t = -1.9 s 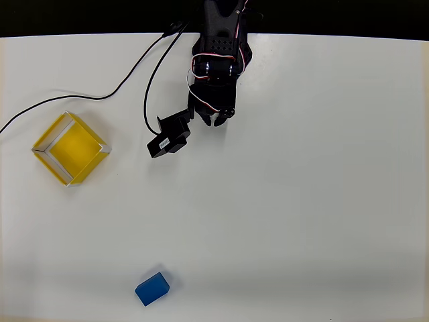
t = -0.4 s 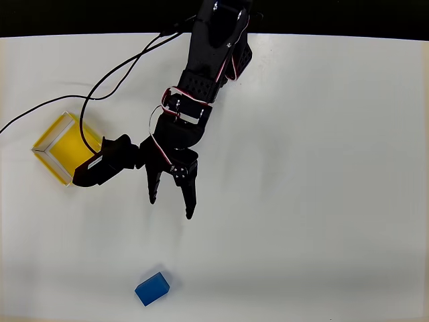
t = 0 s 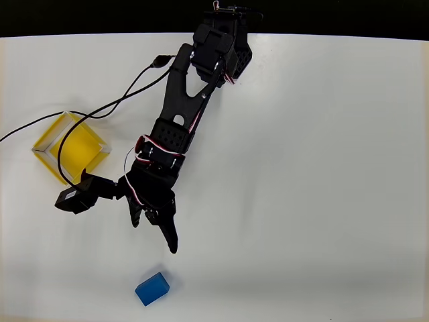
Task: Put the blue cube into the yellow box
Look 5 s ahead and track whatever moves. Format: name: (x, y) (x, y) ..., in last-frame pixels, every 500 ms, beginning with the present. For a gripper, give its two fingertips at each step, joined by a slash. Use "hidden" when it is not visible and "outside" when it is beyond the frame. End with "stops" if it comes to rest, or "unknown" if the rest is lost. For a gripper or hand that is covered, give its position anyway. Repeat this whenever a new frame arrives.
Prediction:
blue cube: (152, 289) (152, 289) (152, 289) (152, 289) (153, 290) (152, 290) (148, 290) (144, 291) (141, 292) (134, 280) (114, 240)
gripper: (137, 227)/(168, 254) (131, 252)/(165, 281) (119, 268)/(155, 293) (124, 281)/(163, 300) (140, 289)/(180, 304) (132, 286)/(166, 300) (132, 285)/(161, 297) (134, 285)/(154, 292) (134, 286)/(150, 292) (127, 280)/(143, 286) (104, 250)/(120, 259)

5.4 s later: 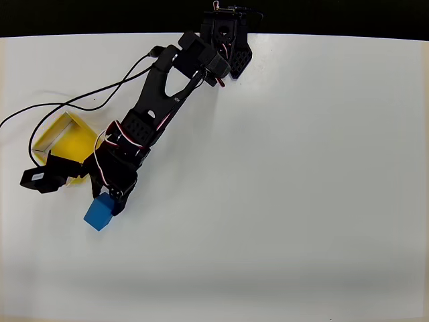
blue cube: (100, 211) (92, 187) (84, 163) (76, 140) (69, 144) (63, 148) (69, 145) (76, 142) stops
gripper: (97, 202)/(111, 214) (73, 157)/(87, 172) (77, 121)/(87, 138) (76, 129)/(85, 144) (67, 136)/(75, 152) (61, 137)/(69, 153) (58, 136)/(69, 158) (79, 140)/(89, 153) (164, 136)/(164, 136) (193, 127)/(193, 127) (204, 124)/(204, 124)

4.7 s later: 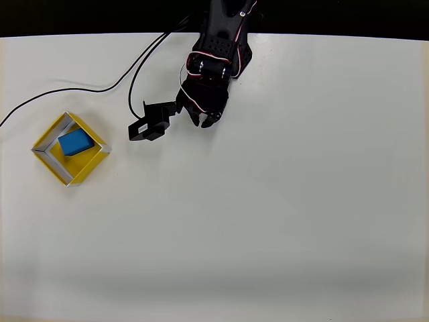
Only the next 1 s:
gripper: (198, 125)/(198, 125) (208, 124)/(208, 124) (211, 125)/(211, 125)

